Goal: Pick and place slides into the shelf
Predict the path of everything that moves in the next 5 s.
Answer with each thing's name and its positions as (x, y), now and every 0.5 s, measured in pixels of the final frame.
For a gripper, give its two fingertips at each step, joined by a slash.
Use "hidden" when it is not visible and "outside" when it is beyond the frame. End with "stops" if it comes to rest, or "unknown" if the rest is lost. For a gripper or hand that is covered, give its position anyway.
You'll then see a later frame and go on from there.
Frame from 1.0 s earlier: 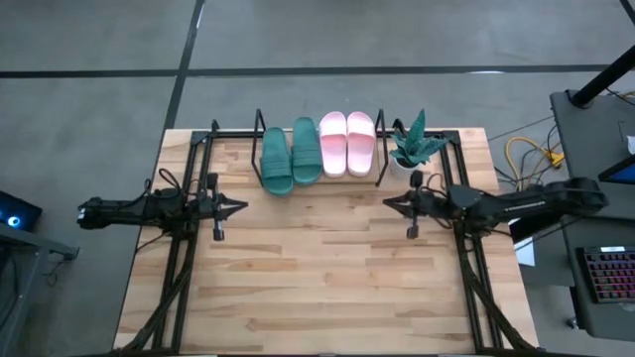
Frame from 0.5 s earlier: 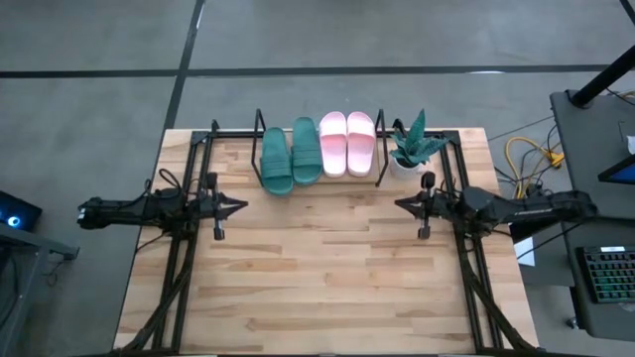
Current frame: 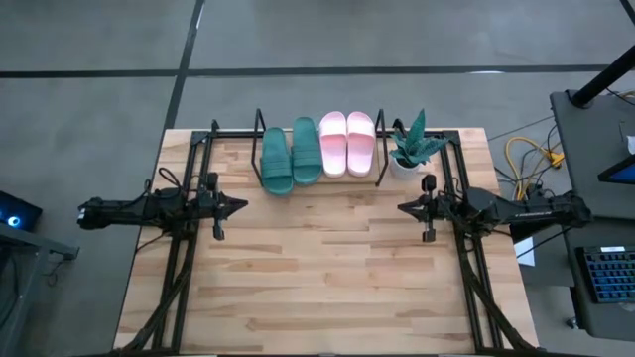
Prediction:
robot's left gripper: (248, 203)/(248, 203) (250, 217)/(250, 217) stops

